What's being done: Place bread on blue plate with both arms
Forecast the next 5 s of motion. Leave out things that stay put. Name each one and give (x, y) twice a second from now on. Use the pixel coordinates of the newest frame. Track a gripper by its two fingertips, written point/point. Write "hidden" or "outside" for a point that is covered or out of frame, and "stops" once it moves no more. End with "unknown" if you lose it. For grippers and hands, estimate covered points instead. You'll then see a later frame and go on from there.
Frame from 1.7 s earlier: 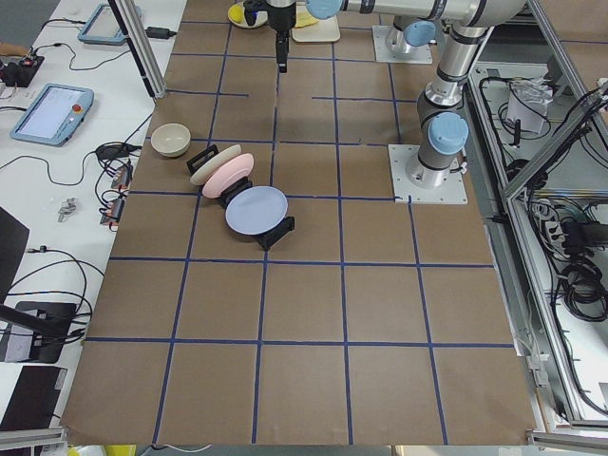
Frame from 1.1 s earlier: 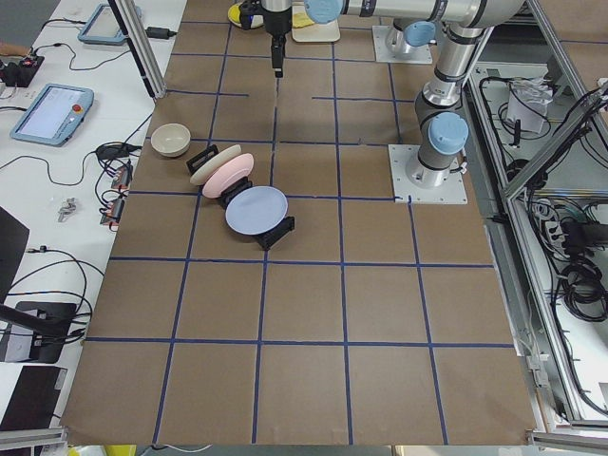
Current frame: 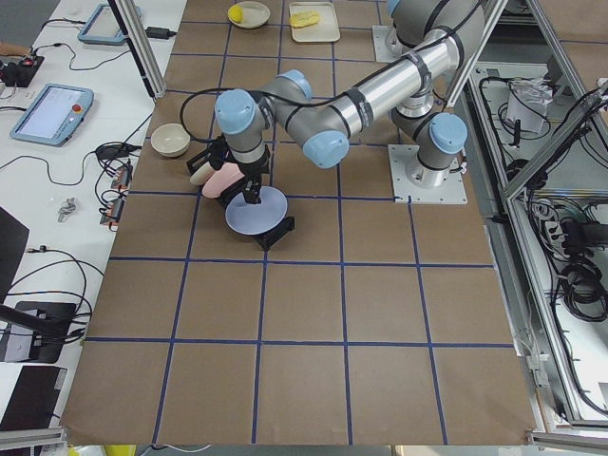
blue plate: (257, 210) (257, 210) (257, 210) (257, 210) (257, 210) (253, 208) (263, 189) (276, 168) (284, 143) (279, 113) (275, 83)
left gripper: (254, 203)/(252, 199) (244, 232)/(242, 226) (237, 252)/(235, 246) (240, 251)/(238, 244) (243, 249)/(241, 242) (235, 247)/(234, 243) (247, 222)/(246, 219) (262, 194)/(261, 190) (271, 163)/(270, 159) (267, 129)/(266, 126) (262, 95)/(261, 92)

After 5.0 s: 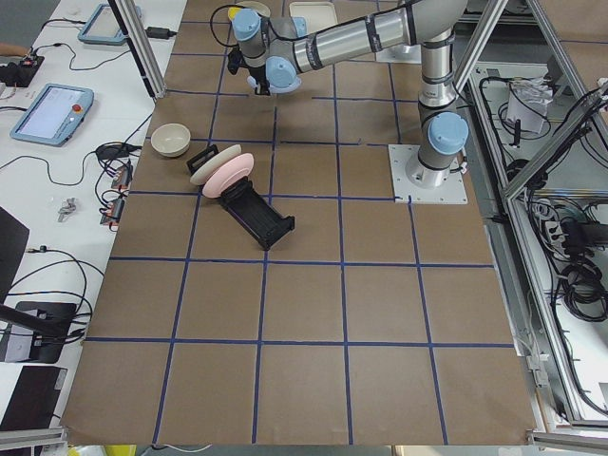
yellow bread: hidden hidden (303, 13) hidden hidden hidden hidden (273, 81) stops
left gripper: (262, 95)/(261, 92) (263, 94)/(262, 92) (263, 96)/(262, 92) (264, 101)/(263, 97) (266, 101)/(265, 97) (274, 90)/(273, 86) (281, 79)/(280, 75) stops

